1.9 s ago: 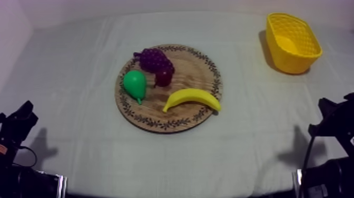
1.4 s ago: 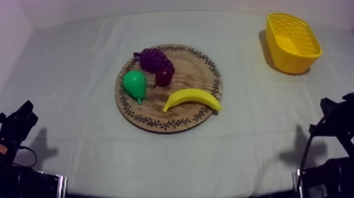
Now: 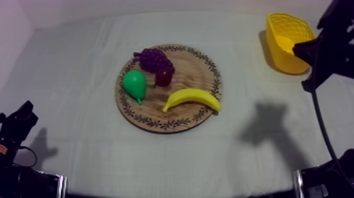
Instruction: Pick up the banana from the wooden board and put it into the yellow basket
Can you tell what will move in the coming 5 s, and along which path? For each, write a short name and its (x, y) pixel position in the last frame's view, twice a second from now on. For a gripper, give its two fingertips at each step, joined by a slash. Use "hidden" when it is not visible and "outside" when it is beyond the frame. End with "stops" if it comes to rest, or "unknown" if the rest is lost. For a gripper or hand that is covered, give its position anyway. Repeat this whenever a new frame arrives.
yellow banana: (192, 98) (192, 98) (192, 98) (192, 98) (192, 98) (192, 98) (192, 98) (192, 98) (192, 98) (198, 85) (207, 61)
robot's right gripper: (295, 52)/(296, 51) (261, 56)/(261, 55) (229, 73)/(229, 73) (217, 89)/(221, 63) (214, 99)/(218, 62) (201, 103)/(204, 72) (193, 105)/(197, 79) (193, 105)/(197, 82) (195, 105)/(198, 87) (195, 102)/(196, 89) (207, 68)/(210, 57)

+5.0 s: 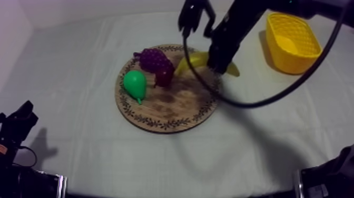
yellow banana: (207, 61) (247, 26) (281, 13) (293, 24) (291, 40) (291, 46) stops
robot's right gripper: (207, 68)/(210, 57) (244, 30)/(250, 23) (283, 15)/(290, 12) (294, 25)/(301, 23) (286, 37)/(293, 36) (285, 40)/(296, 38) (305, 30)/(307, 30) (326, 34)/(326, 34) (320, 67)/(321, 67) (318, 101)/(318, 101) (324, 102)/(325, 102)

